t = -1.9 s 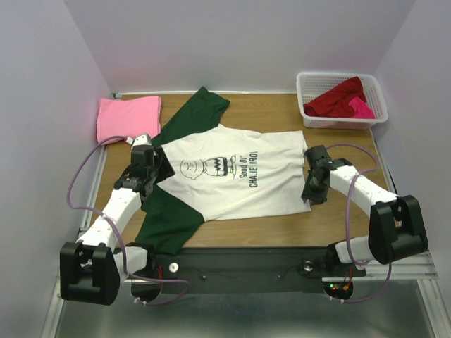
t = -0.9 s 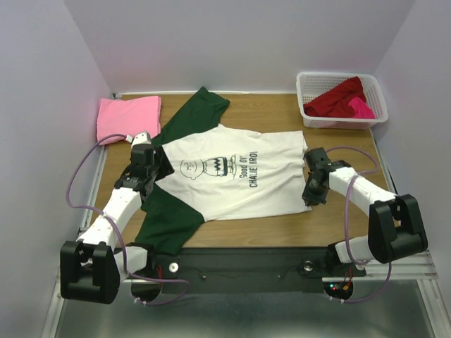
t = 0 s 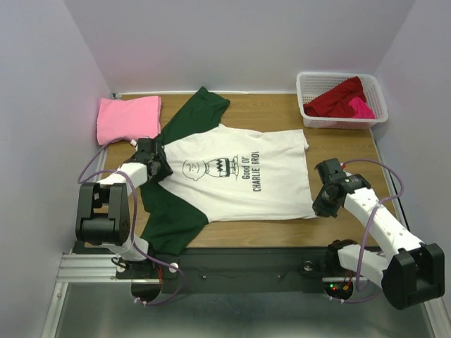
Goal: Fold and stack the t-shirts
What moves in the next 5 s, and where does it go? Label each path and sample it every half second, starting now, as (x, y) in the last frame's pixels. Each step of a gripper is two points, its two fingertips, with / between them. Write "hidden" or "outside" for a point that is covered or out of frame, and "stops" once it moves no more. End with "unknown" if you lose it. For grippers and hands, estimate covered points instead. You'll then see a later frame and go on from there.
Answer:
white t-shirt with green sleeves: (221, 176) (222, 177) (223, 177) (224, 180) (228, 185) (227, 186) (227, 187) (228, 188) (227, 191) stops
robot's left gripper: (163, 179)/(171, 174) (158, 178)/(171, 171) (162, 171)/(176, 165) (165, 180)/(177, 175) (170, 203)/(180, 193) (175, 147)/(185, 142) (175, 162)/(185, 159) (171, 165)/(180, 160) (159, 175)/(175, 165) (167, 139)/(177, 137) (168, 156)/(176, 154)
robot's right gripper: (318, 213)/(318, 213) (314, 205)/(327, 212) (285, 169)/(295, 172) (284, 180)/(293, 183) (287, 190)/(296, 194) (288, 152)/(294, 153) (298, 152)/(303, 153) (306, 150)/(312, 152) (291, 148)/(299, 150) (289, 145)/(293, 145) (290, 158)/(295, 158)

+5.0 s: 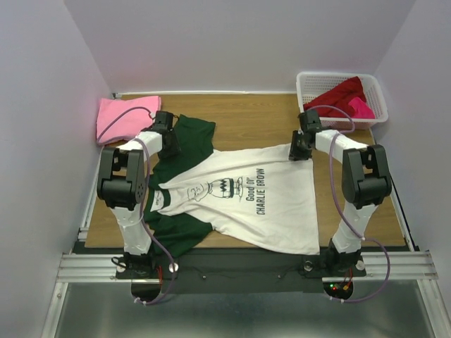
robot's left gripper: (167, 157)/(176, 154) (162, 173)/(177, 167) (162, 125)/(175, 123) (167, 126)/(179, 125) (169, 129)/(182, 128) (170, 126)/(181, 126) (171, 130)/(182, 130) (174, 132)/(176, 132) (176, 131)/(176, 131) (177, 131)/(177, 131) (168, 100)/(168, 100)
robot's right gripper: (291, 159)/(295, 160) (297, 177)/(303, 178) (295, 156)/(305, 158) (296, 159)/(306, 161) (296, 159)/(306, 161) (296, 161)/(306, 163) (297, 161)/(307, 163) (299, 165)/(308, 166) (302, 157)/(311, 159) (303, 160)/(306, 161) (303, 139)/(303, 139)

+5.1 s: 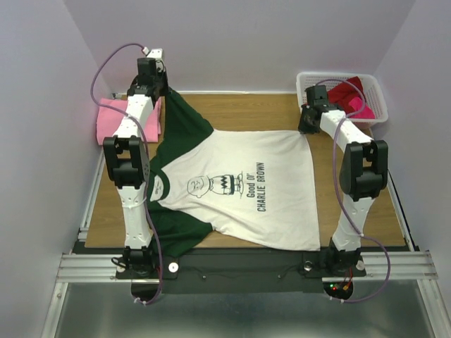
white t-shirt with green sleeves: (225, 184) (225, 180) (225, 180) (225, 186) (225, 190) (225, 194) stops
robot's left gripper: (166, 89)/(166, 89) (168, 88)/(168, 88) (165, 90)/(165, 90) (162, 114)/(162, 114) (151, 123)/(151, 123) (154, 146)/(154, 146) (162, 174)/(162, 174) (158, 182)/(175, 172) (155, 159)/(172, 151) (164, 158)/(171, 154) (168, 157)/(168, 157)
robot's right gripper: (304, 132)/(304, 132) (303, 129)/(303, 129) (304, 136)/(304, 136) (306, 141)/(306, 141) (307, 149)/(307, 149) (308, 153)/(308, 153) (307, 163)/(308, 163) (305, 162)/(314, 166) (301, 148)/(309, 152) (300, 152)/(308, 154) (301, 154)/(309, 156)

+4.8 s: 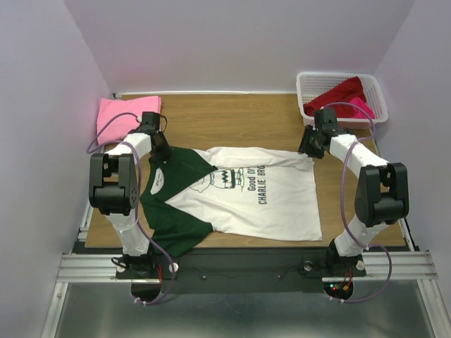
robot's left gripper: (167, 157)/(169, 156) (165, 156)/(165, 156) (161, 171)/(161, 171) (161, 172)/(161, 172) (158, 163)/(158, 163) (143, 155)/(161, 144) (169, 172)/(188, 166) (188, 164)/(206, 169) (189, 163)/(203, 168) (195, 166)/(198, 167) (194, 165)/(194, 165)
robot's right gripper: (300, 152)/(309, 155) (302, 154)/(310, 157) (303, 155)/(311, 158) (302, 157)/(305, 158) (301, 141)/(304, 143) (305, 136)/(313, 140) (301, 155)/(308, 160) (300, 155)/(308, 161) (301, 156)/(308, 161) (303, 157)/(308, 161) (306, 160)/(306, 160)

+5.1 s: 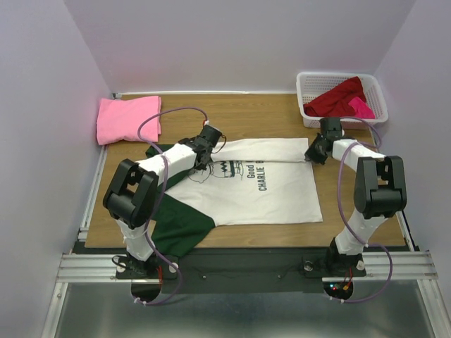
robot's left gripper: (193, 165)/(193, 165) (190, 169)/(198, 172) (176, 147)/(193, 147) (182, 158)/(193, 156) (183, 160)/(190, 158) (185, 169)/(185, 169) (193, 170)/(193, 170) (206, 200)/(209, 198) (191, 170)/(202, 163) (170, 155)/(173, 153) (160, 151)/(163, 150)
robot's right gripper: (307, 159)/(307, 159) (309, 158)/(310, 159) (308, 146)/(318, 151) (306, 157)/(316, 162) (306, 157)/(316, 162) (306, 157)/(316, 161) (307, 153)/(316, 158) (303, 156)/(313, 161) (297, 156)/(306, 161) (296, 143)/(300, 145) (298, 148)/(302, 151)

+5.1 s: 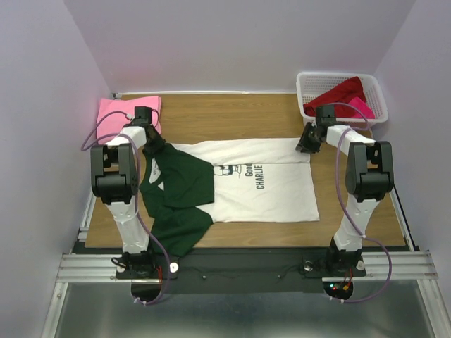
white t-shirt with green sleeves: (222, 187) (219, 185) (218, 184) (219, 184) (220, 183) (220, 182) (226, 178) (229, 175) stops
robot's left gripper: (160, 151)/(162, 149) (151, 150)/(164, 141) (156, 152)/(163, 148) (156, 153)/(167, 147) (145, 162)/(163, 151) (174, 187)/(191, 180) (185, 172)/(203, 165) (166, 197)/(184, 185) (169, 222)/(184, 210) (177, 217)/(177, 217) (176, 204)/(176, 204)
robot's right gripper: (298, 148)/(302, 151) (303, 141)/(307, 143) (299, 151)/(301, 152) (307, 149)/(308, 149) (294, 151)/(299, 153) (288, 188)/(294, 190) (303, 177)/(309, 179) (303, 176)/(316, 182) (303, 183)/(317, 189) (308, 183)/(322, 189) (312, 188)/(325, 195)

